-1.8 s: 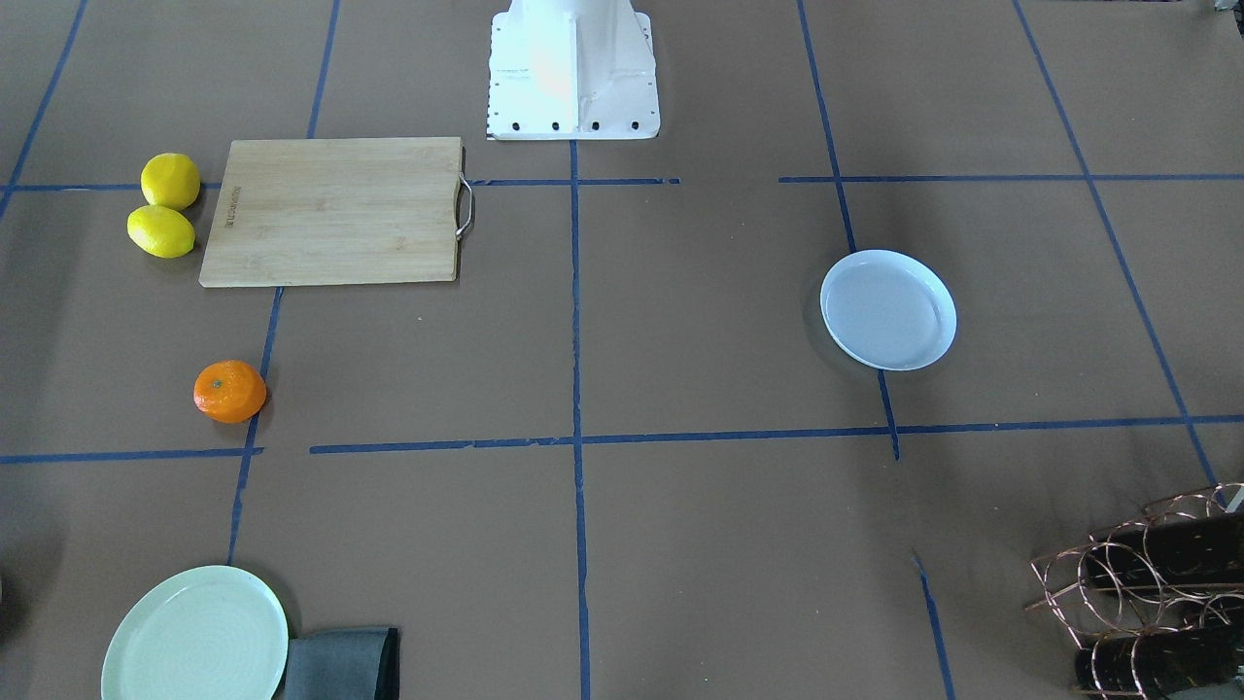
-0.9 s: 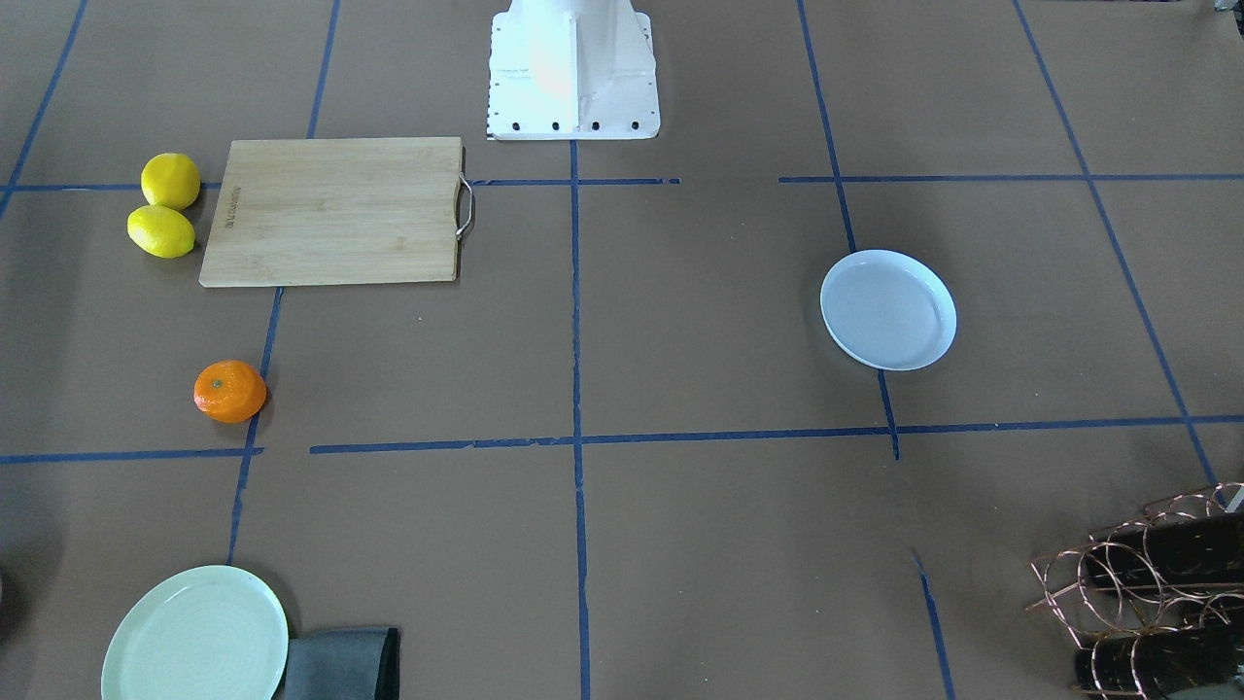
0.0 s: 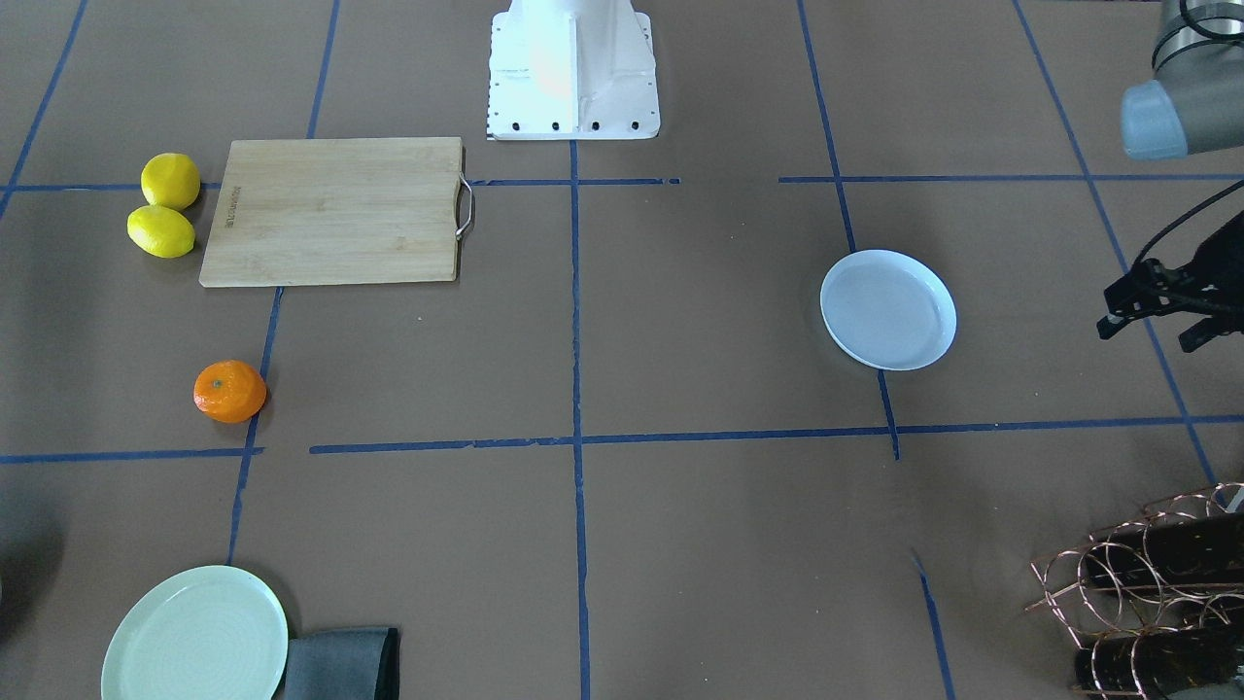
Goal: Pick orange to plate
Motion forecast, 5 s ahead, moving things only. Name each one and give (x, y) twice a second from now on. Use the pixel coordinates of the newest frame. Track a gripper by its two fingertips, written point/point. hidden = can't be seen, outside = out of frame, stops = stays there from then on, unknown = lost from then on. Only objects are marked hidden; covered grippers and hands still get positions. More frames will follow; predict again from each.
pale blue plate: (888, 309) (888, 309) (888, 309) (888, 309) (888, 309) (887, 309) (887, 309) (886, 315) (885, 325) (824, 335) (692, 344)
robot's left gripper: (1182, 345)/(1105, 332) (1066, 331)/(1000, 328) (1016, 310)/(956, 307) (994, 309)/(934, 308) (985, 312)/(928, 310) (975, 312)/(925, 311) (962, 314)/(930, 313) (945, 312)/(942, 312) (956, 306)/(954, 305) (917, 344)/(915, 344) (765, 328)/(763, 328)

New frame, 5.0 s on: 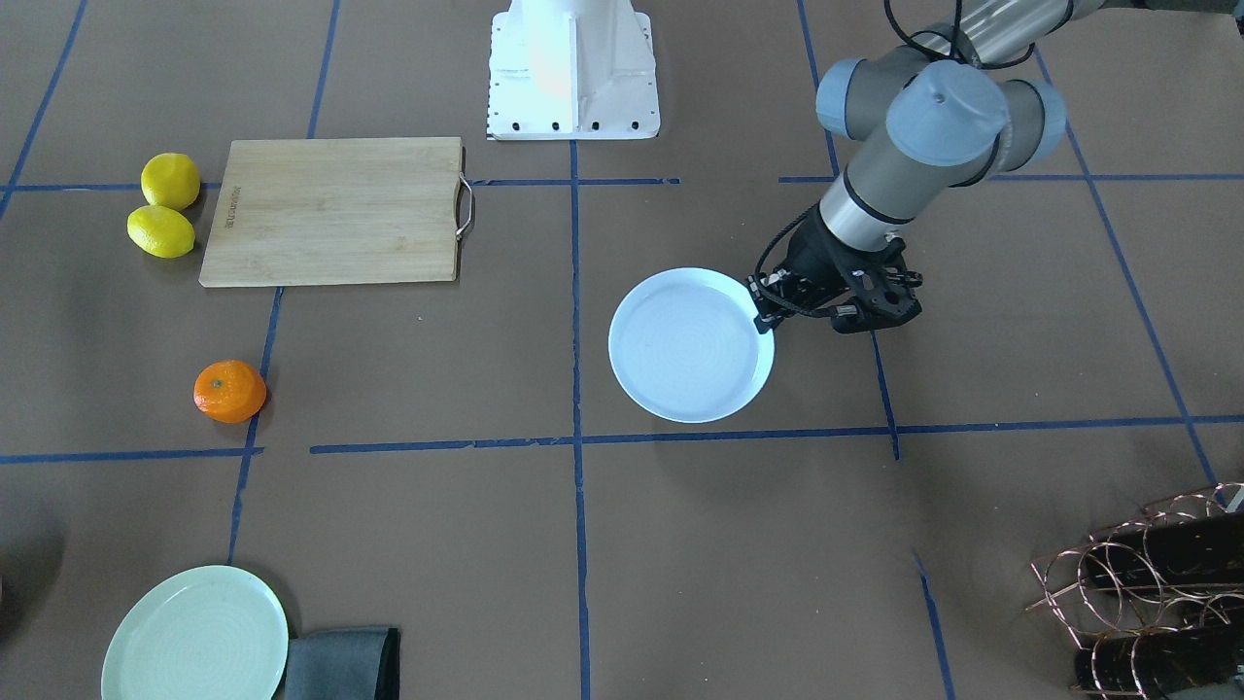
pale blue plate: (690, 344) (651, 340) (612, 336) (575, 332) stops
orange: (229, 391) (229, 391) (229, 391) (229, 391) (229, 391) (229, 391) (231, 392) (236, 394) (299, 380) (396, 356) (489, 335)
robot's left gripper: (763, 328)/(761, 328) (652, 304)/(651, 305) (649, 304)/(639, 306) (702, 308)/(649, 317) (796, 310)/(731, 315) (822, 309)/(756, 313) (825, 309)/(759, 312) (826, 309)/(760, 313) (867, 319)/(796, 313) (994, 336)/(915, 326) (1046, 336)/(963, 328)
robot's right gripper: outside (17, 318)/outside (64, 320)/outside (131, 335)/(48, 345) (218, 374)/(139, 389) (257, 383)/(180, 399) (266, 383)/(191, 398) (267, 389)/(209, 400) (292, 387)/(233, 402) (397, 359)/(339, 373) (530, 328)/(475, 341)

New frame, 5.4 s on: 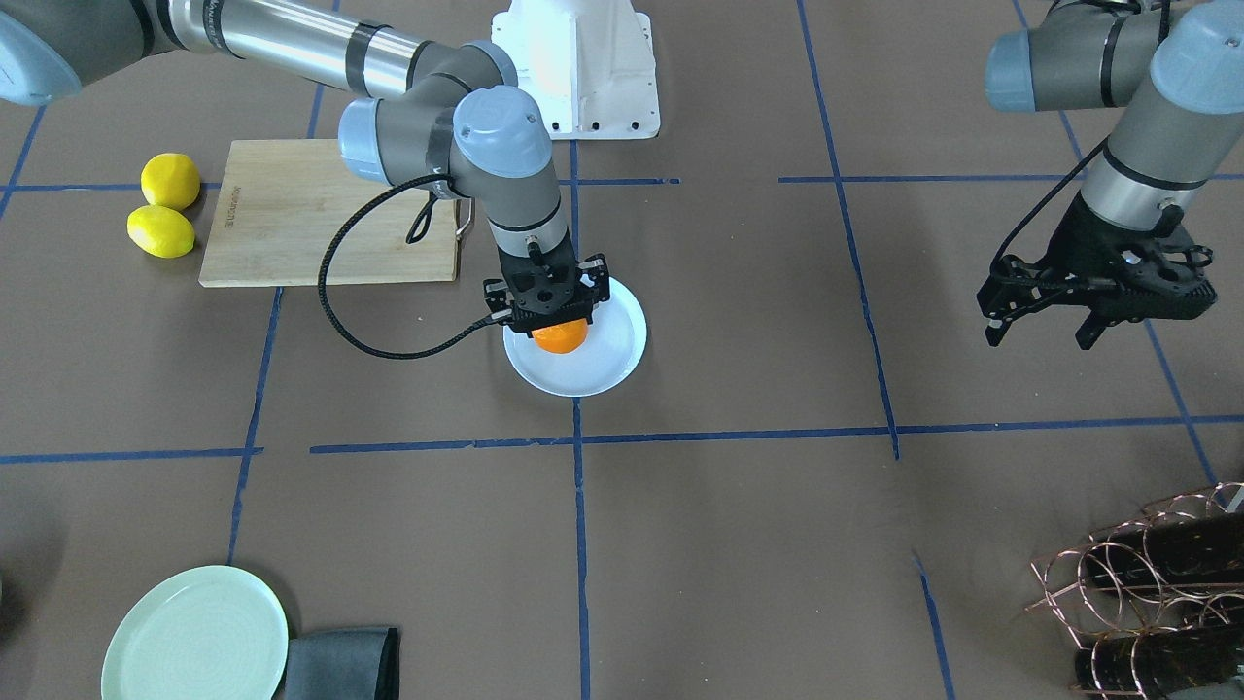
robot's left gripper: (1077, 344)/(993, 339) (1155, 332)/(1069, 332) (1233, 303)/(1145, 295) outside/(1210, 252) outside outside stops
robot's right gripper: (586, 323)/(534, 336) (600, 329)/(547, 341) (576, 316)/(503, 328) (387, 309)/(300, 328) (78, 348)/outside outside outside outside outside stops

